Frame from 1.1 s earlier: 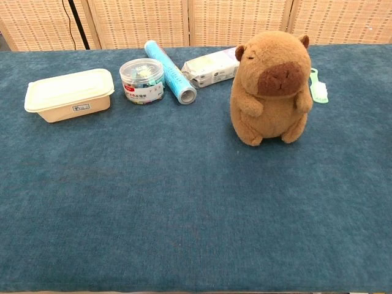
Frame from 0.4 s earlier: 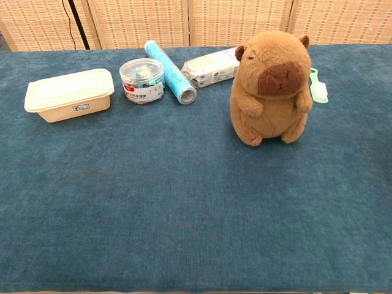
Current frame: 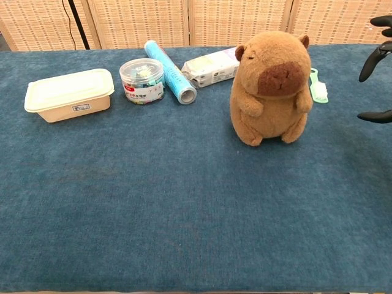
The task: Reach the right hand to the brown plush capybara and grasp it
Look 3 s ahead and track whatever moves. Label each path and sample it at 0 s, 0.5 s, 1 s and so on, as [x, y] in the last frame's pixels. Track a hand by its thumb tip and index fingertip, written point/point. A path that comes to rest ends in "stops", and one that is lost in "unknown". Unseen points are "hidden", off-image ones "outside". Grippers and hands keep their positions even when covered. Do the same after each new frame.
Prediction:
right robot hand: [358, 116]/[361, 80] [320, 123]/[323, 85] [303, 125]/[306, 94] [299, 122]/[305, 96] [297, 117]/[303, 96] [296, 110]/[300, 95] [301, 100]/[296, 92]

